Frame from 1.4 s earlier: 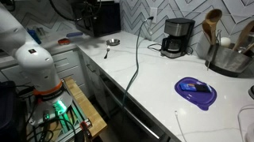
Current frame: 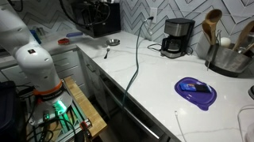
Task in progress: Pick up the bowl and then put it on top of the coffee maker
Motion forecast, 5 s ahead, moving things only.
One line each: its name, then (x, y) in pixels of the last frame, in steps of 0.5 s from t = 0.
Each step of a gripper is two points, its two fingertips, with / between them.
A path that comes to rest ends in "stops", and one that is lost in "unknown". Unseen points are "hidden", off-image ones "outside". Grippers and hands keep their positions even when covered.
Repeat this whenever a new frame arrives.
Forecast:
small metal bowl: (113, 42) (113, 42) (113, 42) (113, 42) (113, 42) (113, 42) (112, 42) (110, 39) (107, 27) (109, 17) hidden
gripper: (103, 28)/(96, 24) (110, 36)/(103, 31) (112, 41)/(106, 36) (114, 44)/(108, 38) (115, 45)/(110, 39) (116, 46)/(111, 39) (115, 45)/(113, 42) (113, 42)/(113, 42) (110, 30)/(109, 30) (116, 15)/(116, 15) (134, 6)/(134, 6)

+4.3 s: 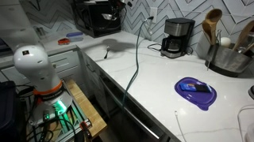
small metal bowl: (109, 17) hidden hidden hidden (166, 2) (178, 11) (182, 13) (182, 15) stops
gripper: (113, 19)/(113, 19) (126, 8)/(126, 8) (141, 6)/(141, 6) (144, 5)/(144, 4) (162, 6)/(162, 6) (173, 15)/(173, 15) (175, 16)/(175, 16) (175, 17)/(175, 17) (177, 19)/(177, 18) (176, 18)/(176, 18) (175, 17)/(181, 10)

